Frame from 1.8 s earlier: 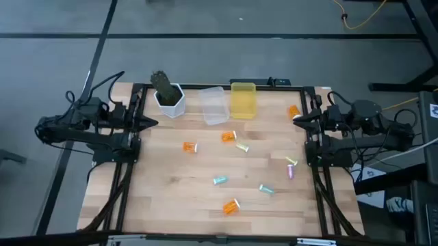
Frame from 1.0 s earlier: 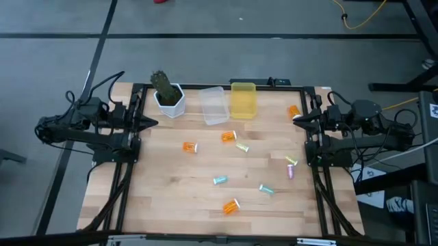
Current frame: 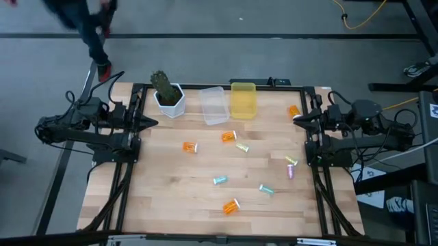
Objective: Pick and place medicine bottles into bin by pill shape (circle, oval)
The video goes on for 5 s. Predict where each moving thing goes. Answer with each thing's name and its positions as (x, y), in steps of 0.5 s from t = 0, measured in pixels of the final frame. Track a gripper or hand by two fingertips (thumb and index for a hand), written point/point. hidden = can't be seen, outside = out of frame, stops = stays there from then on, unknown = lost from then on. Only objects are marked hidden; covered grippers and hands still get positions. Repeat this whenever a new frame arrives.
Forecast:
robot's left gripper: (159, 123)/(159, 123) (159, 123)/(159, 123) (159, 120)/(159, 120) (158, 115)/(158, 115) (157, 103)/(158, 108) (186, 111)/(186, 115) (205, 138)/(205, 142) (194, 144)/(194, 149) (192, 140)/(192, 144) (183, 134)/(183, 139) (175, 129)/(175, 134)
robot's right gripper: (294, 122)/(293, 120) (295, 119)/(295, 117) (290, 121)/(290, 118) (278, 105)/(283, 97) (295, 92)/(302, 87) (284, 125)/(288, 119) (256, 134)/(258, 129) (234, 141)/(238, 134) (219, 144)/(221, 136) (207, 135)/(210, 127) (202, 123)/(206, 117)

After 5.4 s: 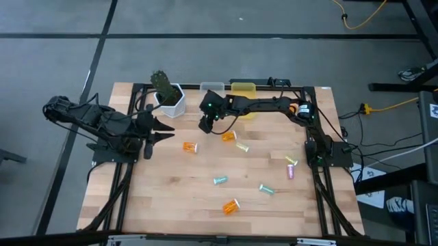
robot's left gripper: (175, 130)/(175, 135) (175, 130)/(175, 135) (175, 130)/(175, 135) (175, 130)/(175, 134) (175, 130)/(175, 135) (175, 130)/(175, 135) (178, 134)/(178, 138) (197, 155)/(196, 159) (190, 144)/(191, 154) stops
robot's right gripper: (200, 121)/(204, 114) (213, 120)/(216, 112) (255, 123)/(258, 114) (276, 134)/(281, 128) (277, 134)/(284, 129) (277, 128)/(284, 124) stops

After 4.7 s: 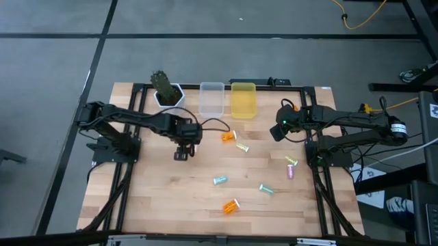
orange pill bottle: (190, 147) (190, 147) hidden hidden hidden (213, 98) stops
robot's left gripper: (191, 138)/(190, 149) (190, 143)/(189, 153) (193, 146)/(192, 153) (209, 118)/(211, 124) (211, 88)/(215, 92) (214, 97)/(218, 103) (213, 96)/(219, 103) (210, 107)/(213, 116) (204, 130)/(204, 142) (186, 147)/(182, 159) (175, 142)/(174, 156)
robot's right gripper: (277, 128)/(284, 123) (277, 128)/(284, 123) (277, 128)/(284, 123) (275, 126)/(283, 121) (275, 126)/(282, 121) (275, 126)/(282, 121) (275, 126)/(282, 122) (277, 124)/(284, 121) (272, 117)/(280, 114) (249, 142)/(253, 136) (242, 148)/(245, 141)

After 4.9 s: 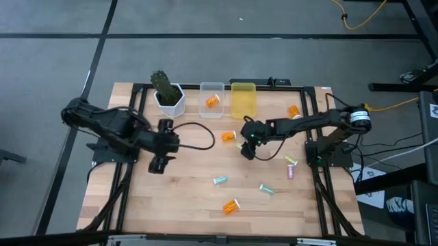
small yellow bottle: (242, 147) (242, 147) (242, 147) hidden hidden hidden (246, 107) stops
human hand: outside outside outside outside (56, 155)/(61, 161) (76, 95)/(81, 99) (100, 19)/(107, 22) outside outside outside outside
robot's left gripper: (178, 144)/(175, 157) (169, 140)/(168, 154) (169, 143)/(169, 156) (170, 139)/(171, 152) stops
robot's right gripper: (242, 147)/(245, 140) (241, 152)/(244, 145) (242, 148)/(244, 145) (242, 115)/(244, 111) (245, 100)/(248, 97) (251, 96)/(256, 90) (281, 102)/(288, 97) (291, 118)/(299, 114) (291, 112)/(299, 109) (290, 115)/(298, 112) (282, 122)/(289, 119)

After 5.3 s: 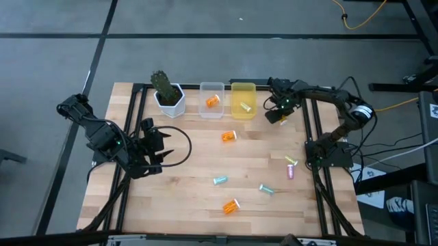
orange pill bottle: (281, 118) (244, 103) (232, 100) (220, 96) (214, 94) stops
robot's left gripper: (171, 137)/(174, 150) (171, 137)/(174, 150) (171, 137)/(174, 150) (171, 137)/(174, 150) (171, 137)/(174, 150) (171, 137)/(174, 150) (173, 139)/(176, 152) (179, 135)/(182, 148) (212, 132)/(214, 144) (224, 129)/(226, 139) (228, 134)/(230, 143)
robot's right gripper: (275, 120)/(280, 117) (238, 108)/(240, 104) (212, 101)/(215, 98) (206, 95)/(210, 90) (217, 106)/(220, 100) (246, 131)/(248, 121) (270, 136)/(274, 126) (279, 147)/(283, 138) (278, 149)/(282, 140) stops

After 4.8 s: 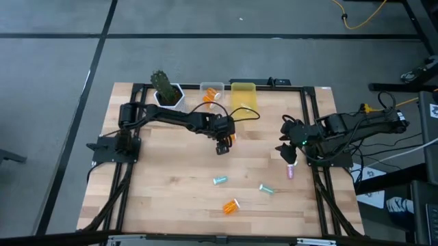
orange pill bottle: (229, 137) (231, 137) (231, 137) (227, 120) (214, 96) (209, 102) hidden hidden (206, 108) stops
robot's left gripper: (227, 133)/(229, 142) (227, 135)/(229, 143) (229, 136)/(230, 144) (227, 125)/(228, 132) (210, 96)/(213, 102) (205, 95)/(210, 103) (205, 112)/(208, 121) (201, 121)/(204, 132) (187, 148)/(186, 160) (187, 155)/(185, 168) (187, 155)/(185, 168)
robot's right gripper: (276, 149)/(280, 140) (276, 149)/(280, 140) (276, 149)/(280, 140) (276, 149)/(280, 140) (275, 149)/(279, 140) (276, 149)/(279, 141) (276, 149)/(281, 142) (281, 149)/(289, 143) (287, 156)/(297, 151) (289, 159)/(298, 154) (289, 163)/(296, 156)

